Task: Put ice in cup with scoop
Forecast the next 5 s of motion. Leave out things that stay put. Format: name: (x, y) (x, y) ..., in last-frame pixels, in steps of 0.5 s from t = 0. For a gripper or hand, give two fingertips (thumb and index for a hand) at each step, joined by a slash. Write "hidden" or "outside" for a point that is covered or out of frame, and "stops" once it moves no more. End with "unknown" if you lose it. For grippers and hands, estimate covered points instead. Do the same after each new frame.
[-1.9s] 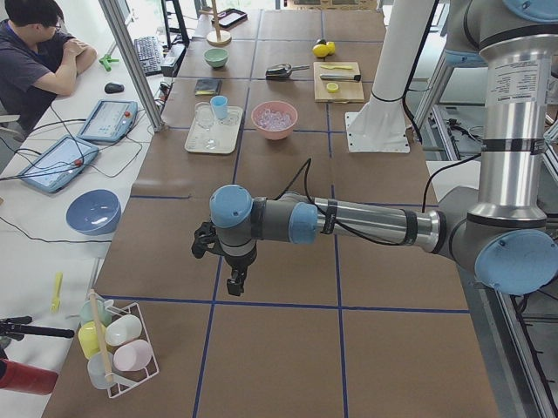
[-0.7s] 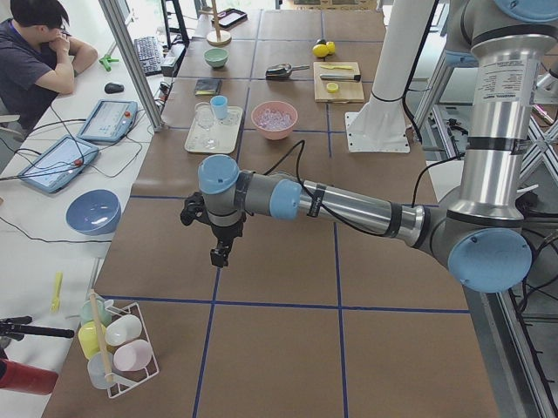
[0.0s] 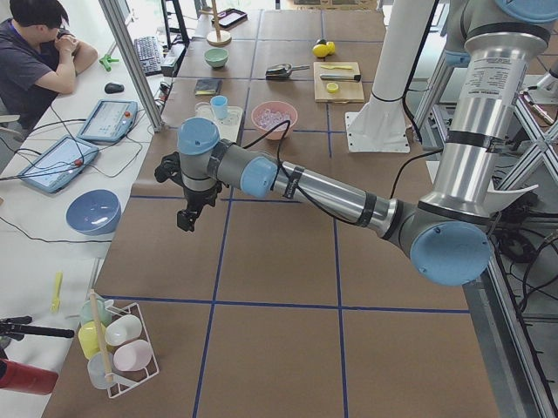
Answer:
human hand on the left: (59, 38)/(65, 34) (59, 38)/(65, 33) (59, 37)/(65, 32) (61, 38)/(66, 34) (63, 39)/(68, 36) (65, 39)/(69, 37) (65, 39)/(69, 37) (67, 44)/(71, 42) (74, 55)/(76, 57) (80, 64)/(79, 69) (80, 64)/(79, 69)
human hand on the right: (65, 37)/(74, 38) (64, 36)/(72, 36) (64, 35)/(71, 34) (67, 37)/(76, 38) (71, 39)/(81, 42) (73, 40)/(85, 44) (73, 40)/(85, 44) (75, 45)/(85, 48) (79, 57)/(87, 57) (82, 66)/(88, 64) (82, 66)/(88, 64)
robot's left gripper: (191, 228)/(211, 205) (196, 191)/(220, 178) (230, 163)/(254, 158) (250, 151)/(272, 150) (256, 147)/(277, 148) (259, 144)/(279, 145) (265, 145)/(285, 145) stops
robot's right gripper: (279, 1)/outside (276, 7)/outside (277, 11)/(273, 4) (278, 21)/(275, 14) (277, 30)/(274, 22) (279, 40)/(277, 33) (283, 45)/(282, 39) (292, 59)/(291, 51) (300, 68)/(299, 59) (304, 70)/(303, 63) (307, 72)/(306, 67)

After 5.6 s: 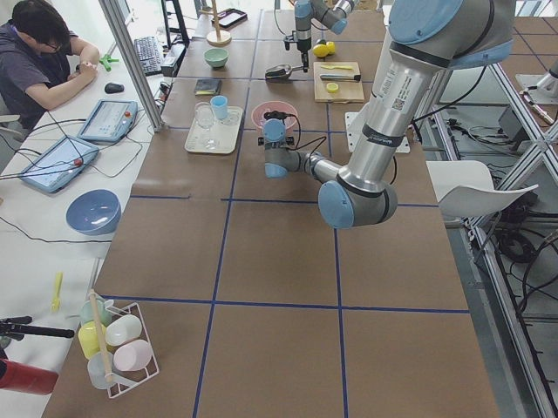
metal scoop: (283, 71) (279, 70) (275, 69) (276, 70) (280, 76) (281, 84) (282, 89) (282, 90) (282, 92) (278, 98) (277, 104)
robot's right gripper: (306, 71)/(306, 68) (302, 64)/(301, 62) (297, 59)/(295, 57) (303, 58)/(300, 55) (308, 58)/(305, 56) (306, 62)/(303, 59) (305, 60)/(301, 58) (304, 59)/(300, 56) (300, 64)/(296, 62) (296, 72)/(292, 70) (294, 80)/(290, 78)

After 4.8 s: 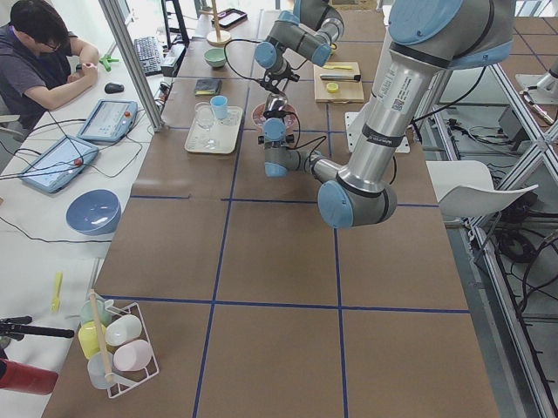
metal scoop: (276, 103) (278, 105) (279, 107) (280, 109) (282, 109) (282, 107) (279, 103) (269, 91) (259, 80) (249, 78) (239, 75)
robot's right gripper: (295, 77)/(291, 75) (293, 86)/(289, 84) (294, 89)/(290, 87) (297, 91)/(293, 89) (296, 97)/(292, 95) (296, 97)/(292, 95) (295, 94)/(291, 92) (289, 86)/(286, 84) (282, 70)/(279, 68) (270, 60)/(267, 57) (256, 60)/(253, 58)

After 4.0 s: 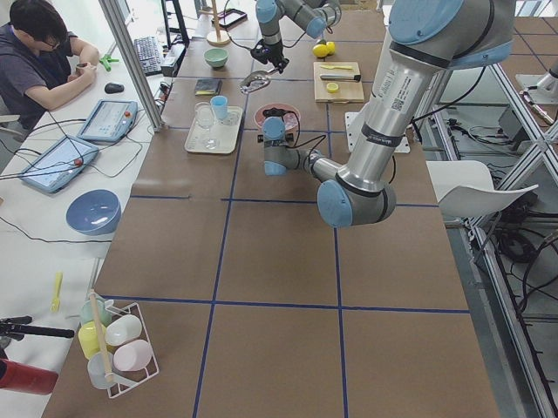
metal scoop: (259, 80) (249, 78) (239, 76) (229, 73) (231, 71) (233, 68) (234, 67) (233, 65) (230, 60) (227, 51) (234, 34)
human hand on the left: (79, 64)/(76, 69) (79, 64)/(76, 68) (79, 64)/(76, 68) (79, 64)/(76, 67) (75, 54)/(70, 53) (70, 45)/(65, 39) (68, 36)/(62, 28) (70, 28)/(63, 19) (71, 20)/(64, 10) (68, 14)/(60, 3) (57, 13)/(47, 2)
robot's right gripper: (282, 71)/(279, 69) (270, 60)/(268, 57) (256, 60)/(253, 58) (253, 53)/(250, 50) (255, 46)/(252, 44) (256, 42)/(253, 40) (256, 39)/(252, 37) (256, 39)/(252, 37) (255, 38)/(251, 36) (251, 30)/(248, 28) (262, 24)/(260, 21)

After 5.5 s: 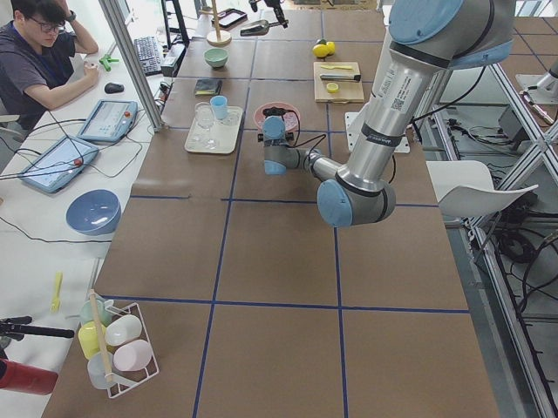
metal scoop: (259, 28) (270, 40) (281, 51) (282, 62) (283, 71) stops
human hand on the left: (61, 11)/(51, 1) (58, 13)/(48, 2) (56, 14)/(47, 3) (60, 14)/(51, 4) (64, 15)/(54, 4) (65, 13)/(56, 3) (66, 11)/(57, 1) (68, 14)/(60, 4) (71, 18)/(64, 8) (69, 20)/(61, 10) (66, 22)/(55, 12)
robot's left gripper: (266, 140)/(286, 139) (266, 138)/(286, 138) (266, 138)/(285, 137) (266, 138)/(285, 137) (265, 138)/(285, 137) (265, 137)/(285, 136) (265, 136)/(284, 136) (263, 137)/(282, 137) (253, 142)/(273, 142) (225, 155)/(246, 153) (184, 177)/(209, 175)
robot's right gripper: (288, 26)/(287, 23) (300, 37)/(300, 35) (307, 56)/(307, 53) (310, 66)/(310, 64) (308, 73)/(308, 70) (300, 71)/(300, 62) (276, 53)/(275, 43) (266, 22)/(262, 12) (278, 3)/outside stops

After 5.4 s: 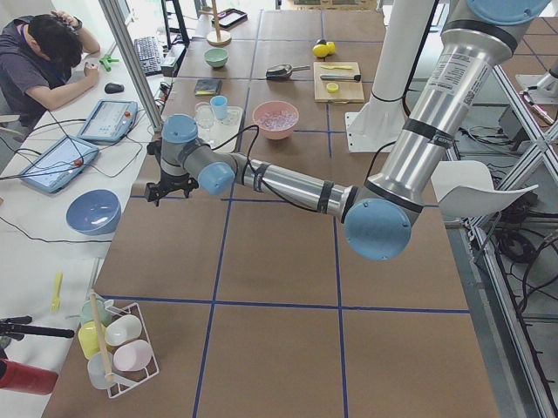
human hand on the left: (63, 23)/(51, 13) (65, 33)/(59, 22) (68, 43)/(66, 31) (68, 45)/(65, 35) (67, 48)/(64, 39) (71, 45)/(66, 42) (78, 39)/(71, 43) (84, 33)/(74, 44) (78, 29)/(69, 38) (72, 25)/(63, 32) (66, 22)/(58, 26)
robot's left gripper: (158, 204)/(185, 196) (152, 247)/(178, 229) (177, 299)/(197, 271) (209, 307)/(217, 274) (216, 295)/(223, 262) (222, 297)/(229, 265) (226, 300)/(233, 267) (229, 302)/(235, 270) stops

